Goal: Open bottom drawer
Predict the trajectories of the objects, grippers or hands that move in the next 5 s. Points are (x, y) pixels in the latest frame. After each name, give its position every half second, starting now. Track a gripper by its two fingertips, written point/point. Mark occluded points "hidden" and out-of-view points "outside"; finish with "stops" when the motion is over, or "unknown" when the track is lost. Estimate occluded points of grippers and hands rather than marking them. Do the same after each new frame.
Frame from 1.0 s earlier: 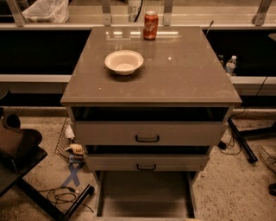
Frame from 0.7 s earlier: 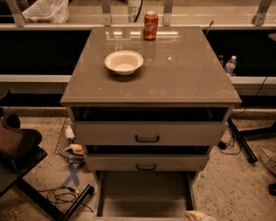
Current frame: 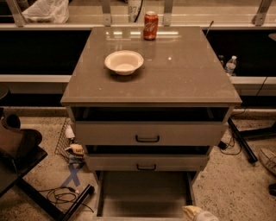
gray drawer: (145, 198) (145, 198) (145, 198) (145, 198) (145, 198) (145, 198) (145, 198) (145, 200) (145, 205) (145, 206) (145, 209)
robot gripper: (183, 208)/(185, 216) (175, 200)/(177, 207) (166, 193)/(169, 200) (164, 191)/(166, 199) (162, 189)/(163, 199) (162, 191)/(163, 201) (166, 196)/(167, 205) (169, 205)/(170, 212) (174, 211)/(174, 218) (176, 213)/(176, 219) (182, 219)/(181, 219)

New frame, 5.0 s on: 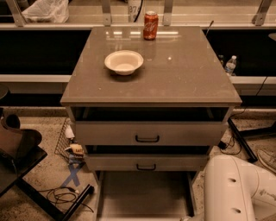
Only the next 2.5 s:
robot gripper: (182, 219)/(181, 219) (181, 219)/(181, 219) (181, 215)/(181, 219) (181, 208)/(180, 216) (182, 200)/(181, 212) (182, 207)/(181, 214)

